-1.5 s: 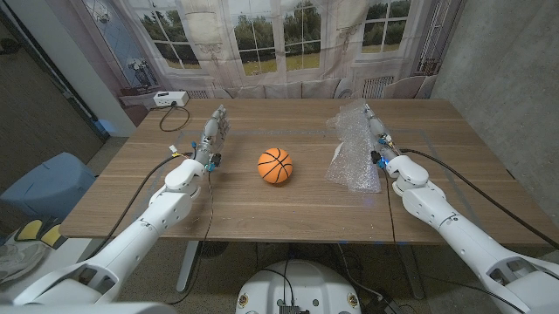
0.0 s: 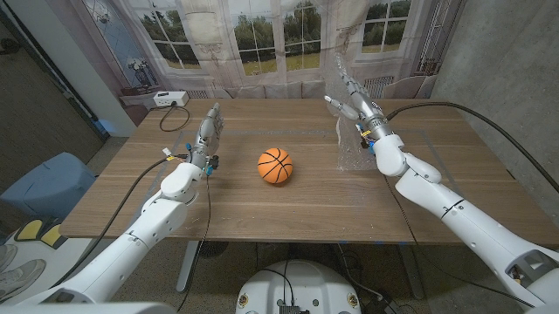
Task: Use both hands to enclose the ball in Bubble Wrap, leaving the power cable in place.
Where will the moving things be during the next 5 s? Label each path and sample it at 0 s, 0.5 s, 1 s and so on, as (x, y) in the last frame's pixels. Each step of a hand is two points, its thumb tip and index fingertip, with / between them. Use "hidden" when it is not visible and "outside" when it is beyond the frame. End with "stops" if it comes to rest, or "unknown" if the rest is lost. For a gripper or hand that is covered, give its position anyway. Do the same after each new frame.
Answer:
clear bubble wrap sheet: (351, 113) (347, 112) (343, 110) (336, 117) (326, 136) (319, 154) (310, 175) (303, 189) (299, 196) (297, 201) (297, 202)
left robot hand: (213, 110)/(218, 103) (216, 108)/(221, 101) (219, 106)/(225, 98) (222, 104)/(228, 96) (224, 102)/(229, 95) (220, 102)/(227, 94) (216, 106)/(222, 98) stops
right robot hand: (325, 98)/(337, 57) (324, 94)/(339, 55) (324, 91)/(341, 53) (318, 91)/(335, 54) (304, 96)/(317, 61) (281, 103)/(291, 69) (257, 105)/(263, 71) (246, 109)/(250, 75) (243, 115)/(247, 80) (244, 125)/(247, 90) (248, 143)/(250, 109)

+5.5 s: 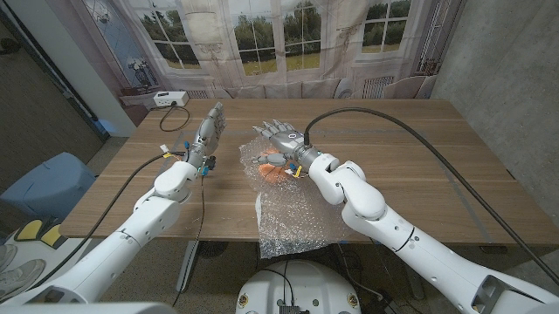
small orange basketball: (275, 166) (275, 166) (273, 167) (272, 170) (275, 169) (278, 168) (287, 161) (294, 153) (291, 140) (291, 124) (295, 106)
clear bubble wrap sheet: (297, 202) (297, 202) (295, 209) (293, 212) (291, 211) (289, 209) (298, 203) (305, 195) (303, 183) (302, 167) (303, 149)
left robot hand: (215, 110)/(219, 102) (218, 109)/(223, 101) (220, 109)/(225, 101) (223, 108)/(228, 101) (224, 107)/(230, 100) (225, 106)/(231, 99) (226, 106)/(232, 99) (226, 107)/(233, 99) (227, 107)/(234, 99) (232, 109)/(240, 102) (241, 111)/(253, 104)
right robot hand: (252, 160)/(253, 127) (256, 169)/(254, 138) (259, 178)/(256, 147) (264, 181)/(254, 152) (268, 178)/(262, 151) (273, 174)/(270, 150) (280, 169)/(277, 142) (286, 162)/(282, 133) (283, 150)/(281, 120) (281, 134)/(282, 103) (285, 117)/(288, 86)

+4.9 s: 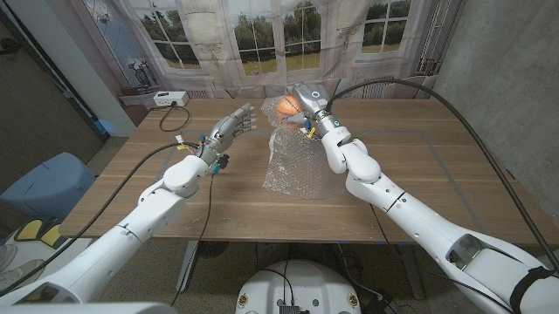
small orange basketball: (294, 109) (300, 95) (299, 85) (294, 74) (290, 76) (288, 89) (289, 98) (300, 104) (304, 120) (303, 134) (302, 142)
clear bubble wrap sheet: (302, 152) (305, 138) (304, 126) (298, 107) (290, 98) (286, 101) (288, 105) (304, 115) (312, 129) (309, 139) (307, 145)
left robot hand: (239, 111)/(251, 104) (247, 111)/(261, 105) (264, 111)/(284, 107) (282, 119)/(306, 118) (285, 123)/(308, 122) (282, 123)/(302, 121) (279, 122)/(299, 117) (272, 109)/(287, 101) (266, 106)/(281, 97) stops
right robot hand: (283, 120)/(286, 89) (291, 106)/(293, 74) (290, 95)/(294, 63) (285, 86)/(290, 52) (282, 88)/(286, 53) (282, 100)/(284, 65) (284, 108)/(284, 75) (295, 111)/(296, 81) (297, 127)/(296, 99) (297, 138)/(293, 111) (295, 147)/(293, 121)

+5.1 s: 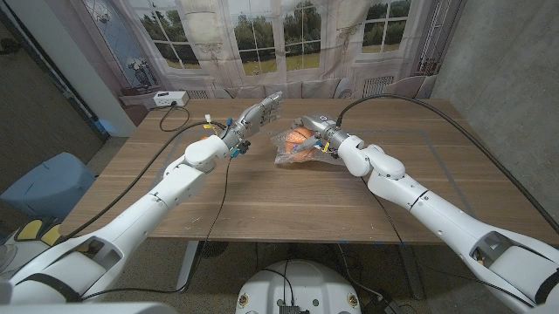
left robot hand: (266, 101)/(281, 92) (268, 99)/(283, 91) (268, 99)/(283, 91) (267, 99)/(282, 90) (267, 98)/(282, 89) (267, 98)/(282, 88) (264, 95)/(277, 85) (259, 91)/(271, 82) (249, 87)/(259, 79) (230, 83)/(238, 74) (210, 78)/(217, 70)
right robot hand: (294, 149)/(293, 123) (290, 151)/(293, 126) (286, 144)/(293, 128) (283, 136)/(292, 125) (283, 132)/(290, 120) (276, 127)/(284, 117) (270, 119)/(277, 108) (265, 109)/(269, 99) (268, 97)/(269, 88) (283, 84)/(282, 76) (299, 70)/(295, 64)

